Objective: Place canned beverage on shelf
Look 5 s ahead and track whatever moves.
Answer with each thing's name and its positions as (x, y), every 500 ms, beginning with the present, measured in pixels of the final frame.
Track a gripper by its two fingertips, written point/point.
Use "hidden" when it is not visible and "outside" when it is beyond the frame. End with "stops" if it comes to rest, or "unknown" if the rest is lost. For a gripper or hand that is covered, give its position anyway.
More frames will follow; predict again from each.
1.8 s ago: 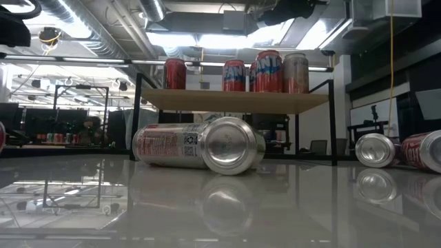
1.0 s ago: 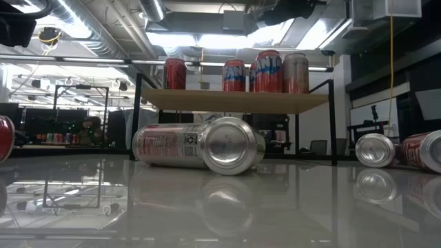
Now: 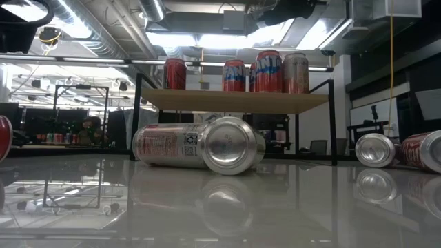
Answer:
red Fanta can: (3, 138) (3, 138) (10, 138) (47, 104) (154, 49) (228, 19) (244, 17) (254, 15) (254, 16) stops
robot's left gripper: outside outside outside (60, 110)/(83, 96) (179, 44)/(195, 25) (251, 15)/outside (261, 15)/outside (262, 20)/outside (263, 20)/outside (262, 22)/outside (259, 33)/outside
robot's right gripper: outside/(267, 25) outside/(267, 25) outside/(266, 25) outside/(262, 21) outside outside outside outside/(259, 5) outside/(262, 2) stops

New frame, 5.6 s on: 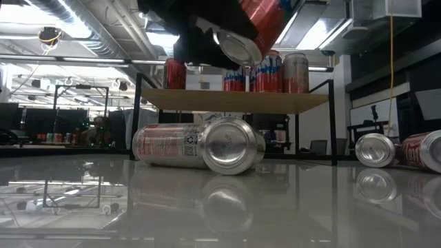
red Fanta can: (259, 21) (253, 28) (248, 34) (245, 41) (242, 57) (241, 68) stops
robot's left gripper: (239, 66)/(253, 37) (205, 97)/(214, 75) (184, 105)/(186, 89) (194, 100)/(204, 92) (213, 94)/(232, 84) (219, 74)/(243, 65) (221, 76)/(243, 71) (228, 71)/(250, 65) (232, 62)/(254, 53) (228, 62)/(251, 54) (228, 61)/(250, 53)
robot's right gripper: outside/(261, 3) outside/(259, 7) (254, 9)/(250, 29) (248, 7)/(248, 19) (241, 47)/(241, 53) (243, 53)/(243, 58) (244, 54)/(244, 59) (241, 52)/(243, 58) (238, 51)/(244, 59) (233, 50)/(243, 59) (232, 49)/(244, 59)

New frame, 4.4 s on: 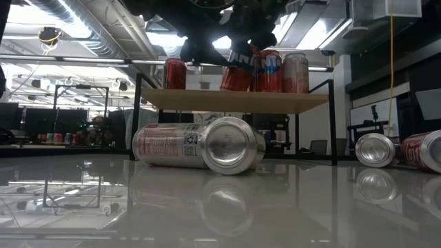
robot's left gripper: (229, 62)/(251, 54) (228, 61)/(250, 53) (228, 61)/(251, 53) (228, 61)/(251, 53) (229, 62)/(252, 53) (230, 62)/(252, 53) (228, 66)/(250, 58) (232, 63)/(254, 55) (253, 65)/(275, 55) (251, 76)/(271, 67) (246, 81)/(266, 73)
robot's right gripper: (234, 50)/(243, 59) (232, 49)/(243, 59) (232, 48)/(244, 59) (232, 48)/(244, 59) (232, 49)/(245, 59) (231, 48)/(245, 60) (231, 45)/(246, 59) (253, 5)/(264, 23) outside outside outside

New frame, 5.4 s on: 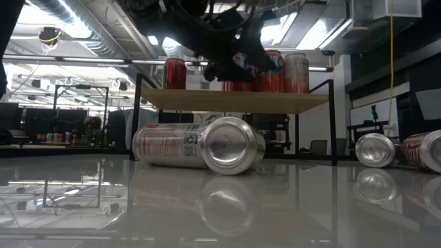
light green can: (232, 145) (232, 145) (232, 145) (232, 145) (232, 145) (235, 146) (238, 146) (249, 147) (258, 146) (263, 145) (264, 146)
robot's left gripper: (255, 77)/(275, 66) (258, 41)/(276, 19) (247, 39)/(260, 15) (243, 38)/(257, 8) (214, 73)/(238, 40) (219, 105)/(251, 77) (217, 135)/(252, 114) (219, 157)/(257, 139) (220, 160)/(254, 148) (225, 151)/(254, 144) (224, 152)/(256, 144)
robot's right gripper: outside outside outside outside outside/(331, 11) outside/(311, 24) outside/(305, 23) (296, 1)/(303, 25) (311, 32)/(306, 52) (314, 30)/(306, 51) (320, 63)/(313, 66)

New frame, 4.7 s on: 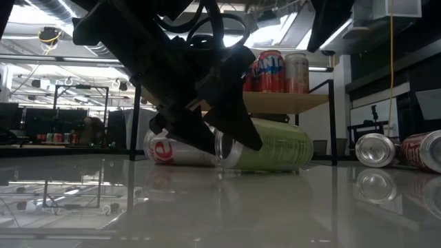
light green can: (264, 145) (264, 147) (264, 147) (264, 147) (263, 147) (256, 147) (257, 147) (263, 144) (270, 128) (298, 37) (270, 2)
silver Diet Coke can: (185, 145) (181, 145) (174, 146) stops
robot's left gripper: (225, 151)/(254, 144) (225, 152)/(256, 143) (225, 152)/(256, 143) (225, 152)/(256, 143) (228, 150)/(259, 140) (229, 149)/(261, 139) (229, 151)/(259, 144) (232, 152)/(255, 150) (244, 129)/(270, 123) (272, 44)/(300, 28) outside
robot's right gripper: (320, 32)/(310, 53) (322, 97)/(316, 93) (310, 135)/(310, 126) (318, 140)/(315, 128) (305, 138)/(307, 126) (307, 148)/(303, 138) (310, 148)/(302, 140) (318, 120)/(307, 120) (310, 31)/(301, 60) outside outside

